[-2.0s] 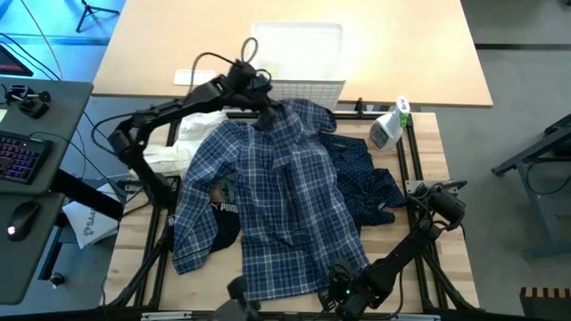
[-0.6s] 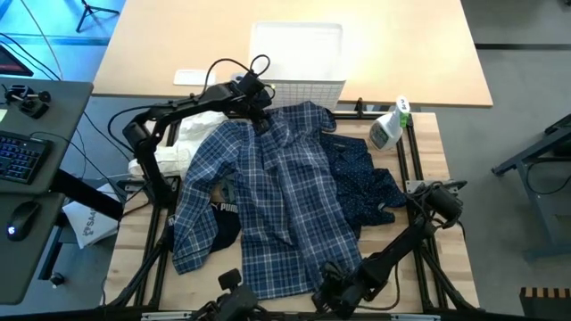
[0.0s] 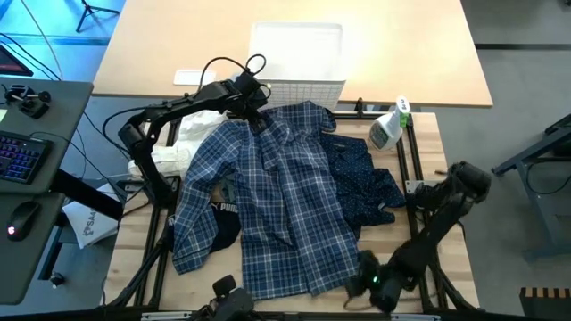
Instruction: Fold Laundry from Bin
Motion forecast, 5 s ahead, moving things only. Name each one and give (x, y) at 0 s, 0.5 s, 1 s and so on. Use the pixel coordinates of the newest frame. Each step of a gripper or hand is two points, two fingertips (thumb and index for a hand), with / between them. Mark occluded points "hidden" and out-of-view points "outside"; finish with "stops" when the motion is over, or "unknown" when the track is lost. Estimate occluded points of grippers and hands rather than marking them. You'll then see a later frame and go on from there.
robot's left gripper: (258, 116)/(262, 122) (262, 111)/(268, 119) (273, 117)/(278, 125) (282, 119)/(286, 129) (286, 122)/(290, 132) (266, 129)/(269, 141) (257, 189)/(262, 196) (196, 232)/(204, 236) (204, 192)/(215, 195) (197, 166)/(206, 169) (206, 178)/(207, 179)
robot's right gripper: (348, 287)/(357, 285) (366, 263)/(375, 261) (352, 268)/(357, 265) (363, 298)/(363, 298) (369, 288)/(370, 286) (364, 291)/(370, 287) (348, 230)/(351, 224) (348, 226)/(349, 218) (353, 236)/(352, 227) (348, 231)/(348, 223) (340, 214)/(341, 207)

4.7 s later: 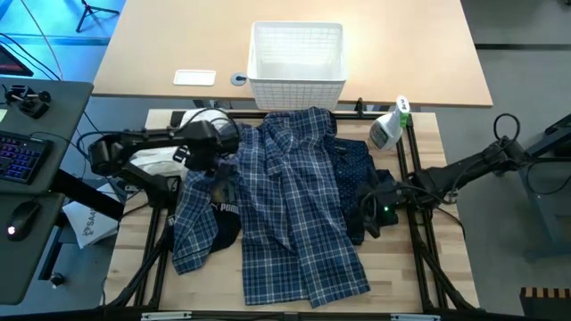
blue plaid shirt: (272, 207) (272, 207) (272, 207) (272, 207) (272, 207) (272, 207) (272, 207) (279, 209) (283, 210) stops
robot's left gripper: (196, 172)/(203, 175) (224, 173)/(224, 173) (223, 156)/(224, 157) (195, 147)/(205, 150) (214, 155)/(218, 155) (197, 148)/(200, 149) (197, 157)/(206, 159) (228, 147)/(228, 147) (291, 163)/(292, 164) (284, 173)/(288, 174) (228, 181)/(233, 186)
robot's right gripper: (345, 225)/(346, 217) (331, 196)/(332, 190) (327, 160)/(330, 157) (328, 168)/(329, 163) (329, 176)/(330, 171) stops

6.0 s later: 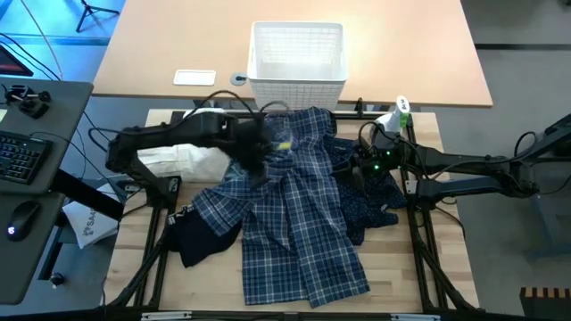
robot's left gripper: (258, 170)/(260, 175) (207, 192)/(217, 200) (202, 198)/(212, 207) (203, 198)/(204, 199) (203, 192)/(210, 197) (215, 192)/(217, 194) (216, 111)/(216, 111) (260, 115)/(260, 115) (301, 169)/(301, 169) (279, 205)/(277, 213) (242, 192)/(245, 199)
robot's right gripper: (331, 174)/(333, 169) (331, 173)/(333, 166) (331, 175)/(332, 169) (331, 172)/(333, 167) (331, 172)/(333, 167) (331, 171)/(333, 167) (328, 161)/(328, 155) (328, 153)/(328, 145) (333, 154)/(334, 142) (331, 178)/(329, 166) (322, 202)/(319, 191)

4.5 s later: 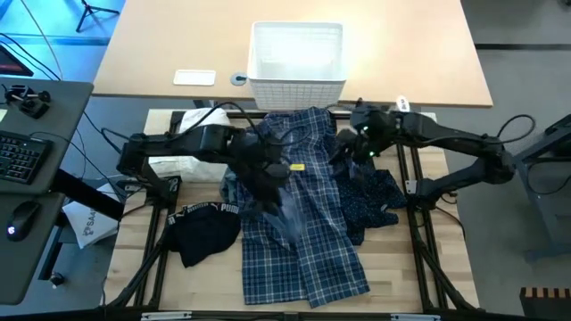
human hand: outside outside outside outside outside outside outside outside outside (185, 314)/(178, 306) (176, 307)/(168, 294)
robot's left gripper: (279, 205)/(277, 213) (242, 192)/(245, 199) (216, 176)/(216, 181) (213, 193)/(213, 198) (215, 198)/(215, 203) (221, 168)/(220, 174) (241, 164)/(239, 174) (250, 142)/(247, 156) (250, 139)/(246, 150) (241, 122)/(241, 122) (233, 93)/(233, 93)
robot's right gripper: (331, 178)/(329, 166) (322, 202)/(319, 191) (315, 241)/(324, 233) (311, 248)/(320, 246) (299, 247)/(300, 247) (292, 225)/(292, 225) (298, 194)/(298, 194) (314, 199)/(314, 199) (316, 203)/(316, 203) (313, 198)/(313, 198) (281, 175)/(281, 175)

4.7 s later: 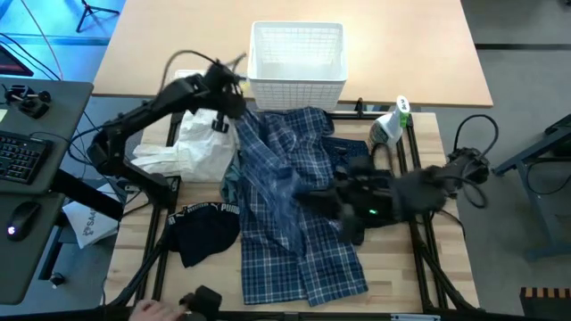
blue plaid shirt: (295, 206) (285, 198) (285, 198) (285, 198) (284, 197) (285, 198) (288, 196) (289, 194) (287, 195) stops
human hand: (185, 314)/(178, 306) (170, 303)/(161, 285) (162, 306)/(156, 290) (158, 308)/(153, 293) outside outside outside outside (191, 316)/(183, 307) (193, 306)/(186, 291) outside
robot's left gripper: (238, 104)/(238, 104) (239, 99)/(239, 99) (244, 103)/(244, 106) (222, 85)/(223, 89) (229, 91)/(230, 94) (233, 127)/(233, 131) (228, 134)/(230, 145) (228, 129)/(228, 132) (240, 98)/(240, 98) (255, 101)/(255, 101) (247, 103)/(248, 108)
robot's right gripper: (294, 192)/(294, 192) (283, 173)/(283, 173) (290, 156)/(290, 156) (247, 148)/(247, 148) (244, 109)/(244, 109) (336, 134)/(336, 134) (348, 134)/(348, 134) (348, 124)/(348, 124) (308, 139)/(308, 139) (285, 144)/(285, 144) (285, 141)/(285, 141)

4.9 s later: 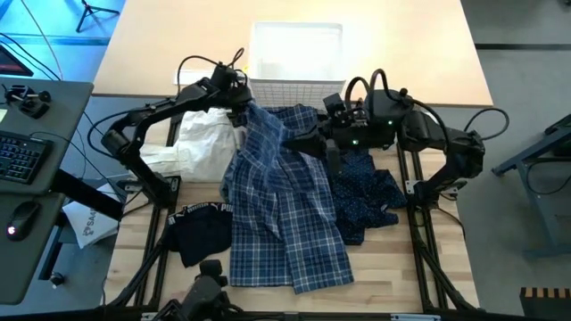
blue plaid shirt: (285, 198) (285, 198) (283, 198) (282, 197) (284, 189) (285, 184) (285, 183) (285, 187) (283, 193) (282, 197) (281, 198)
robot's left gripper: (248, 101)/(249, 106) (233, 114)/(236, 120) (225, 116)/(228, 121) (219, 116)/(221, 121) (238, 146)/(238, 151) (265, 157)/(264, 163) (282, 132)/(284, 134) (245, 125)/(245, 125) (223, 138)/(223, 138) (198, 172)/(202, 175) (204, 140)/(211, 140)
robot's right gripper: (285, 142)/(285, 142) (293, 135)/(293, 135) (248, 133)/(248, 133) (241, 123)/(241, 123) (288, 88)/(288, 88) (307, 37)/(307, 37) (311, 23)/(311, 23) (320, 86)/(320, 86) (313, 137)/(313, 137) (307, 156)/(307, 156) (305, 155)/(305, 155)

